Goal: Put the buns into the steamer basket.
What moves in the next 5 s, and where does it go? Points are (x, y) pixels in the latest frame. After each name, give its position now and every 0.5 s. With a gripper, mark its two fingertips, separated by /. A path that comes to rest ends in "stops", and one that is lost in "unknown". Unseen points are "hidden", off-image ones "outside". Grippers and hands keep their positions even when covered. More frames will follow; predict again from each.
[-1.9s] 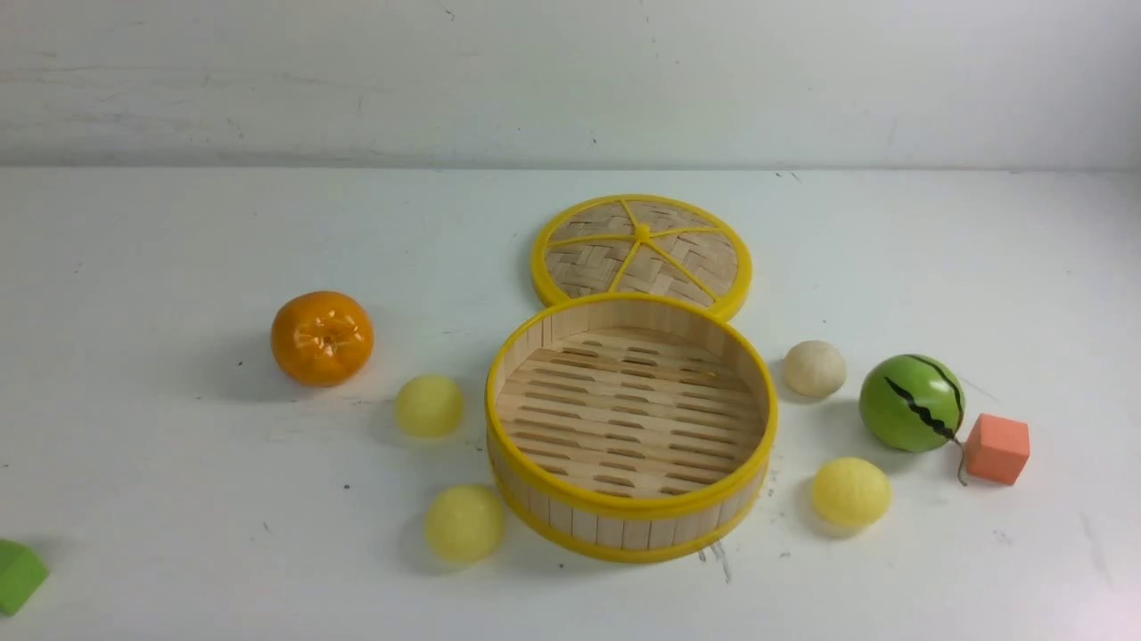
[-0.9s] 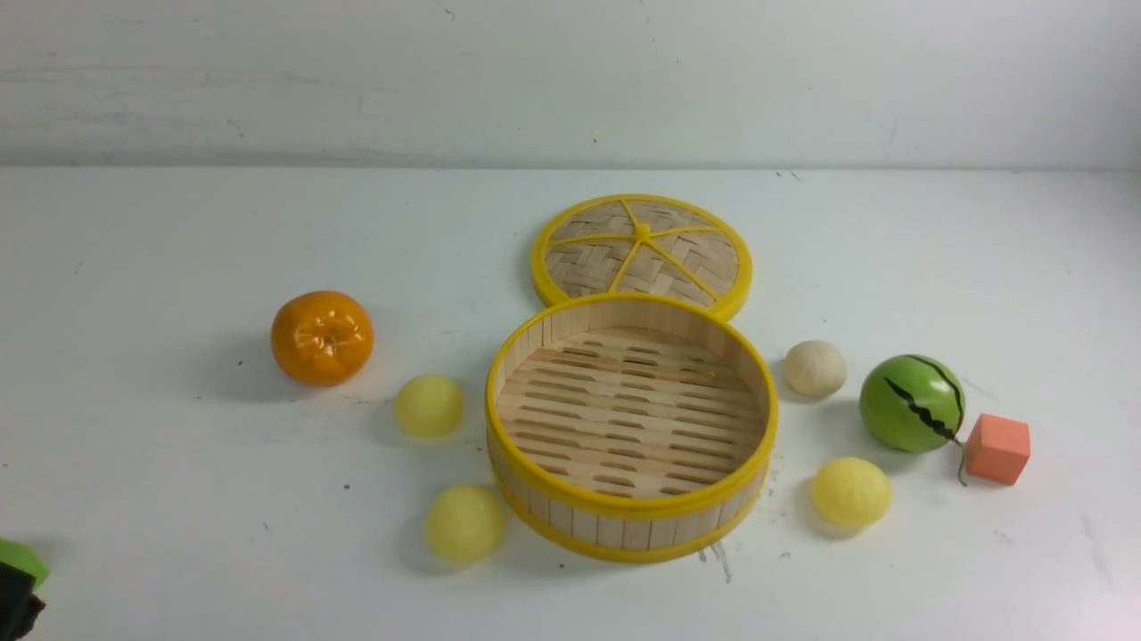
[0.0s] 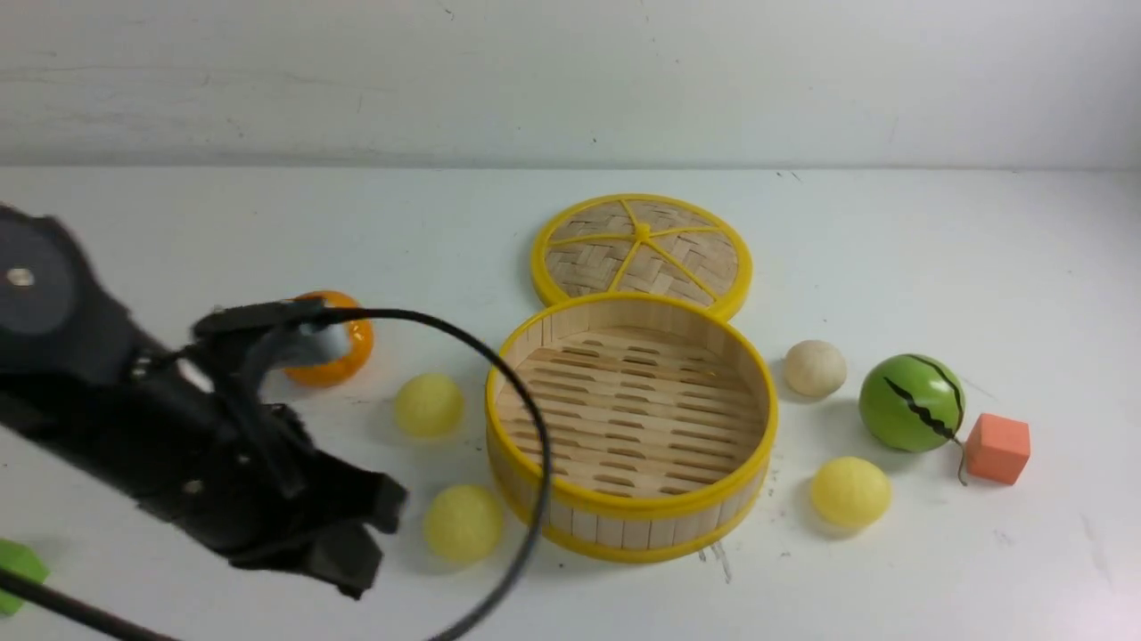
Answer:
yellow bun: (465, 524) (465, 524) (465, 524) (472, 488) (510, 411) (552, 376) stops
yellow bun: (430, 406) hidden hidden hidden (430, 406) (430, 406) (430, 406) (430, 406) (430, 406) (479, 385) (585, 397)
robot's left gripper: (351, 571)/(351, 571) (456, 510)/(463, 512) (459, 495)/(491, 509) (473, 509)/(474, 510) (541, 328)/(541, 328) (547, 343)/(566, 353) (368, 303)/(408, 314) (397, 368)/(422, 373) (422, 382)/(451, 389) (425, 370)/(425, 370) (631, 421)/(631, 421)

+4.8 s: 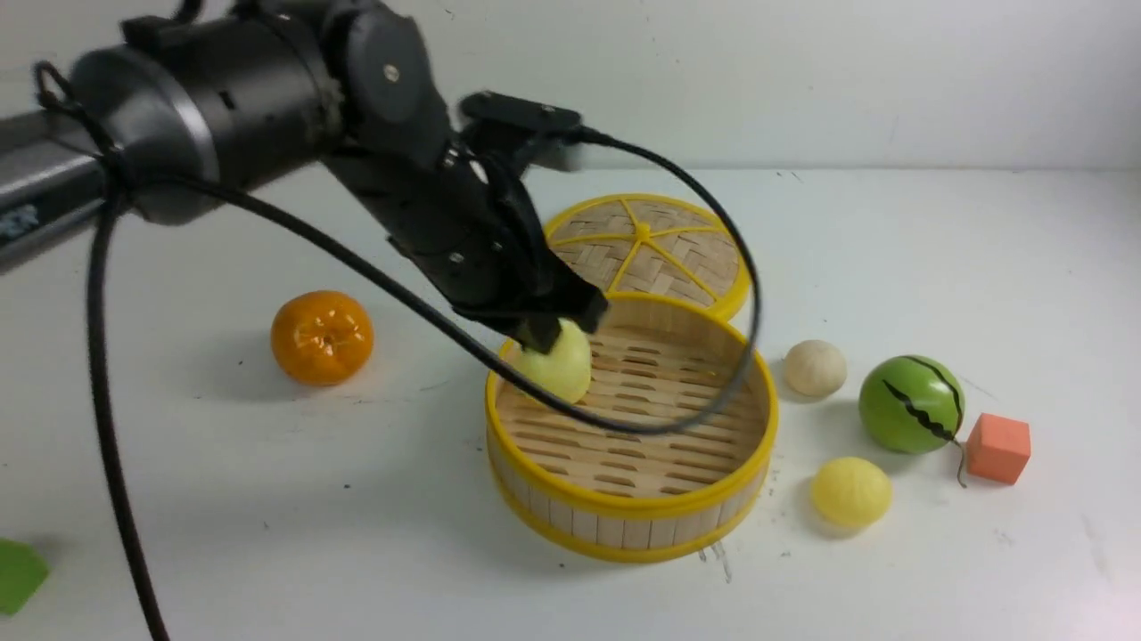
yellow bun: (553, 353) (633, 463) stops
yellow bun: (850, 493) (850, 493) (850, 493) (850, 493) (850, 493) (850, 493) (850, 493) (850, 493) (850, 493) (830, 482) (778, 456)
robot's left gripper: (549, 339)/(549, 339) (629, 442)/(644, 453) (588, 266)/(606, 273) (325, 490)/(325, 490) (250, 639)/(250, 639) outside stops
robot's right gripper: outside outside outside outside outside outside (957, 476)/(988, 476) (889, 519)/(928, 519) (841, 463)/(876, 463) (837, 470)/(861, 469) (820, 401)/(823, 400)

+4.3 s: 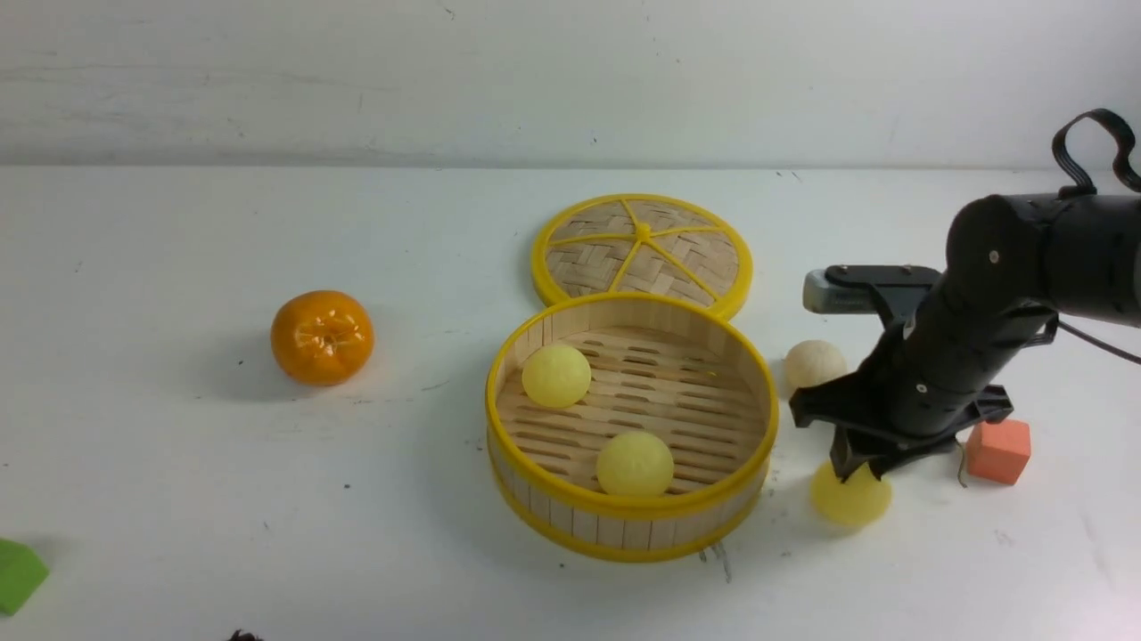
yellow bun: (850, 493) (799, 466) (747, 440) (695, 413) stops
white bun: (815, 369) (815, 369) (815, 369) (815, 369) (815, 369) (815, 369) (815, 369) (815, 367) (753, 365) (676, 364) (649, 366)
robot's right gripper: (834, 467)/(867, 465) (851, 470)/(853, 470) (714, 362)/(717, 362) (673, 384)/(717, 379) (824, 317)/(864, 315) (810, 344)/(841, 345) (814, 355)/(835, 355) (820, 363)/(821, 363) (840, 310)/(840, 310) (659, 308)/(660, 308) (628, 339)/(671, 335)

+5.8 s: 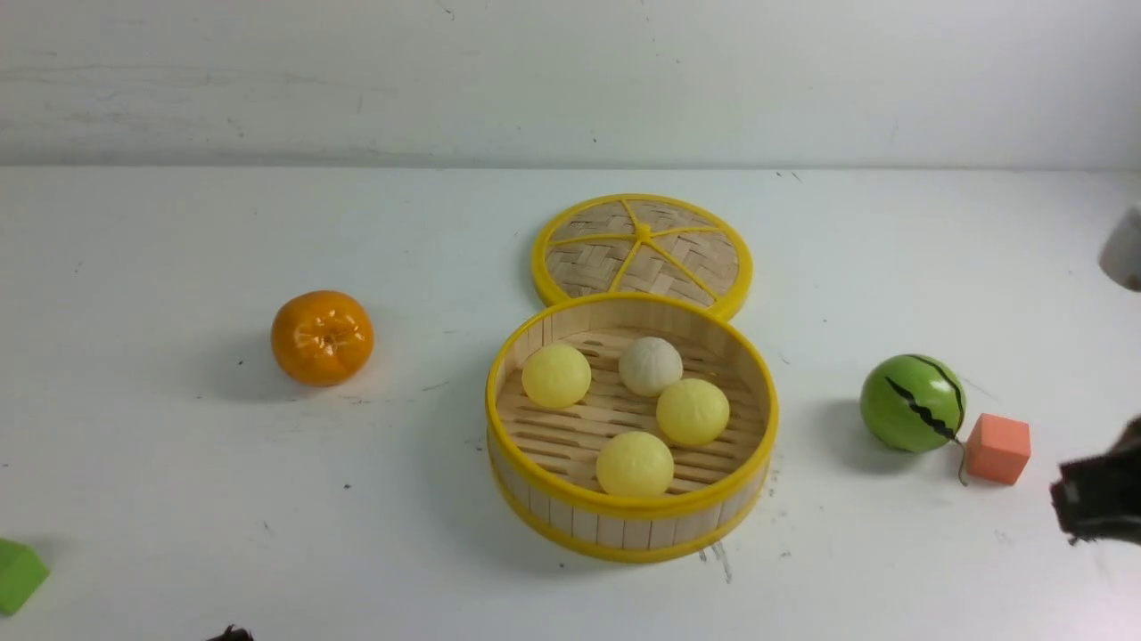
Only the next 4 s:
robot's right gripper: (1054, 493)/(1054, 493) outside outside outside stops

